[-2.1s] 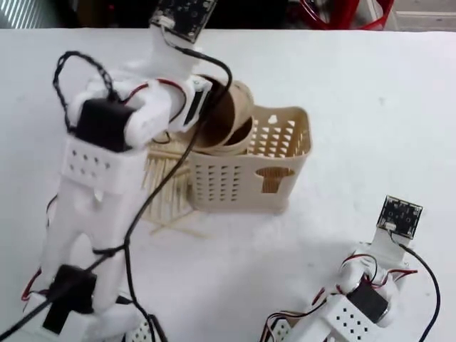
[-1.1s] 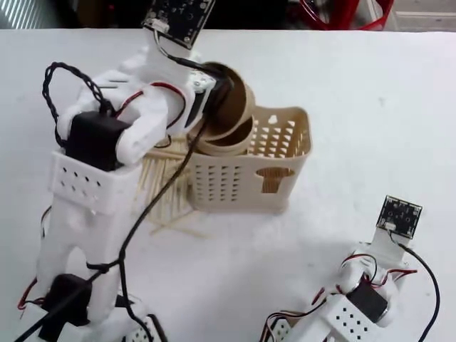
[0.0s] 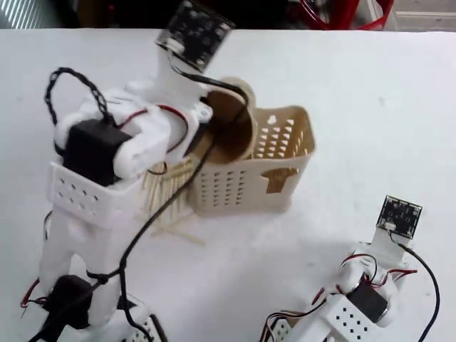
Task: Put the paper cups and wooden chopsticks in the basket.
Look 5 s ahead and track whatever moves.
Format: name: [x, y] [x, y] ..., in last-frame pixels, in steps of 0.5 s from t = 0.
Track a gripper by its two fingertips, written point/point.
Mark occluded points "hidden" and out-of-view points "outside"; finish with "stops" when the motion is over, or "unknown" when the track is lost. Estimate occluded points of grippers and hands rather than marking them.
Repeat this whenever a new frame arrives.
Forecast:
brown paper cup: [224, 121] [222, 138] [226, 125] [226, 124] [225, 125] [219, 127] [221, 132] [222, 133] [220, 129] stops
left gripper: [196, 114]/[208, 123] [191, 126]/[204, 135] [191, 110]/[214, 125] [185, 109]/[207, 121] [178, 110]/[195, 119] [181, 126]/[196, 135] [188, 136]/[203, 145] [190, 136]/[204, 146] [188, 132]/[202, 141] [185, 128]/[199, 137] [178, 114]/[193, 123]

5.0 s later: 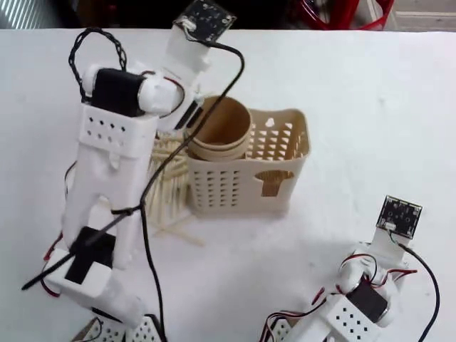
brown paper cup: [220, 127] [224, 135] [229, 144] [193, 118] [103, 105] [9, 135] [4, 169] [14, 163] [14, 154] [10, 147] [5, 141]
stack of brown paper cups: [219, 140] [223, 146] [227, 153] [193, 127] [105, 112] [13, 139] [7, 171] [17, 167] [16, 160] [12, 153] [7, 147]
beige plastic basket: [247, 162] [250, 170] [254, 179] [221, 144] [136, 116] [48, 133] [39, 155] [41, 150] [35, 148] [32, 145] [29, 143]
wooden chopstick: hidden hidden hidden hidden [175, 134] [170, 127] stops
wooden chopstick: [178, 152] hidden hidden [170, 145] [166, 141] [151, 125] [149, 126] stops
wooden chopstick: hidden hidden hidden hidden [214, 117] [213, 110] [213, 105] stops
left gripper: [178, 114]/[193, 123] [188, 128]/[200, 136] [198, 142]/[207, 149] [163, 118]/[173, 124] [73, 108]/[84, 110] outside outside outside outside outside outside

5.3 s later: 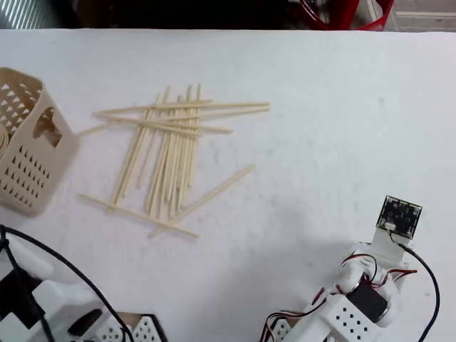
wooden chopstick: [171, 125] [171, 125] [171, 125] [171, 125] [171, 125] [171, 125] [171, 125] [171, 125] [165, 128] [159, 125] [158, 125]
wooden chopstick: [165, 163] [165, 163] [165, 163] [165, 163] [165, 163] [165, 163] [165, 163] [163, 165] [156, 171] [153, 174] [152, 174]
left gripper: outside outside outside outside [46, 114]/[77, 115] [120, 145]/[149, 152] [145, 166]/[171, 174] [150, 166]/[177, 173] [152, 168]/[171, 173] [149, 170]/[165, 176] [144, 158]/[164, 159]
right gripper: [369, 251]/[382, 256] [337, 218]/[351, 221] [304, 186]/[320, 185] [304, 199]/[318, 197] [327, 232]/[340, 231] [339, 239]/[352, 240] [345, 242]/[357, 242] stops

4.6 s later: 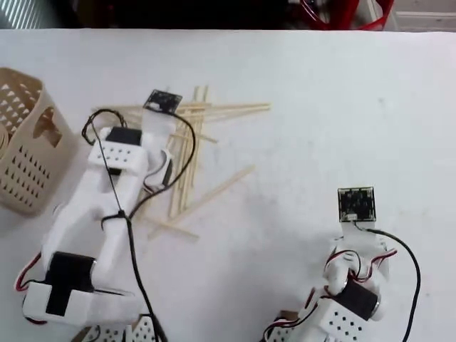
wooden chopstick: [158, 125] [158, 125] [158, 125] [158, 125] [158, 125] [159, 121] [159, 115] [145, 107] [104, 93] [50, 93] hidden
wooden chopstick: [141, 125] [141, 125] [141, 125] [141, 125] [141, 125] [140, 125] [141, 132] [135, 132] [114, 110] hidden hidden
wooden chopstick: [157, 162] [157, 162] [157, 162] [157, 162] [157, 162] [157, 163] [157, 168] [157, 175] stops
wooden chopstick: [139, 215] [140, 217] [141, 218] [141, 219] [141, 219] [141, 219] [141, 222] [141, 228] stops
wooden chopstick: [152, 174] [152, 174] [151, 175] [151, 175] [151, 175] [152, 175] [182, 186] [237, 201] [259, 202] stops
wooden chopstick: [152, 106] [152, 106] [152, 106] [152, 105] [152, 105] [152, 103] [156, 94] [171, 84] [195, 80] [213, 70] [220, 66]
wooden chopstick: hidden hidden [148, 143] [148, 143] [148, 143] [148, 143] [144, 145] [139, 148] stops
left gripper: [148, 171]/[164, 177] [143, 155]/[164, 155] [138, 140]/[163, 133] [135, 133]/[163, 122] [135, 134]/[163, 120] [137, 134]/[165, 121] [143, 136]/[164, 132] [141, 125]/[154, 126] [110, 92]/[124, 92] [43, 71]/[57, 68] outside

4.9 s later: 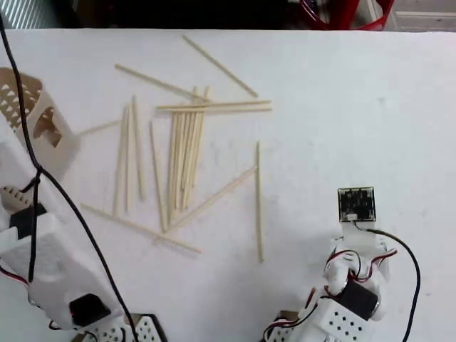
left gripper: outside [0, 82]/[7, 77] [20, 84]/[33, 77] [0, 82]/[7, 78] [0, 78]/[9, 72] [0, 75]/[10, 66] [51, 87]/[73, 81] [97, 102]/[129, 100] [122, 133]/[155, 134] [118, 144]/[154, 146] [124, 153]/[158, 156]

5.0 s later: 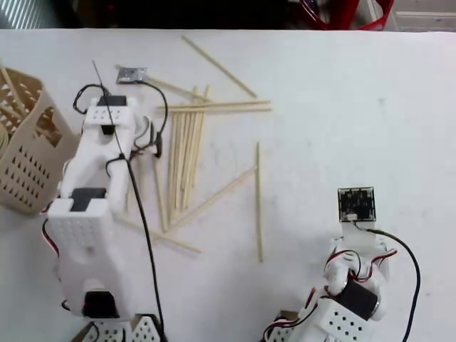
wooden chopstick: [158, 176] [145, 175] [138, 172] [125, 159] hidden hidden [16, 91] [20, 95] [26, 96] [33, 97] [38, 97]
wooden chopstick: [141, 228] [137, 231] [135, 239] stops
left gripper: [124, 153]/[158, 156] [137, 152]/[154, 155] [136, 147]/[146, 149] [126, 132]/[136, 133] [82, 59]/[94, 56] [31, 56]/[39, 52] [0, 69]/[6, 64] [0, 73]/[6, 67] [42, 92]/[54, 88] [112, 120]/[133, 122] [157, 140]/[183, 146]

